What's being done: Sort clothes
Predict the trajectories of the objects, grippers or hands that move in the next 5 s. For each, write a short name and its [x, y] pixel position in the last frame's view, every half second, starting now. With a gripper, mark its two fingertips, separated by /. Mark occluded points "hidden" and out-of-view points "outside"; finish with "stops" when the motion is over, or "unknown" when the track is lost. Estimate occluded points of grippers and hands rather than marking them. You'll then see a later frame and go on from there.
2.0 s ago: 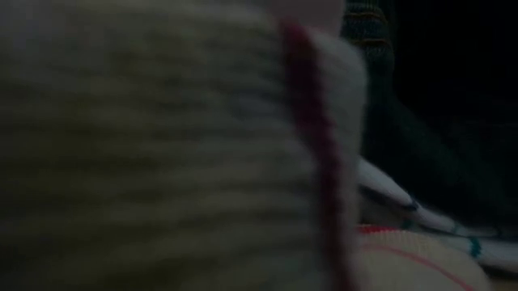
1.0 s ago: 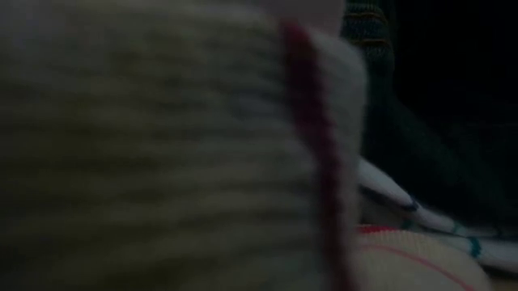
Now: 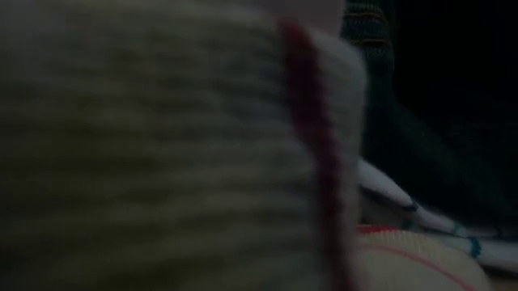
white sock with blue stripes: [421, 222] [421, 222] [421, 222] [421, 222] [421, 222] [421, 222] [421, 222] [420, 205] [421, 198] stops

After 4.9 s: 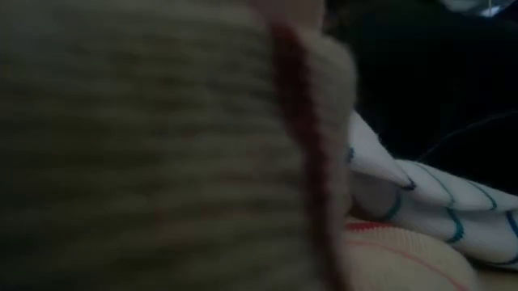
white sock with blue stripes: [422, 197] [422, 197] [422, 197] [422, 197] [422, 197] [422, 197] [409, 167] [401, 150] hidden hidden hidden
black gripper: outside [442, 74]/[490, 76] [445, 61]/[510, 58] outside [283, 82]/[317, 79] [303, 109]/[324, 109] [324, 74]/[340, 72] [336, 53]/[350, 50] outside outside outside

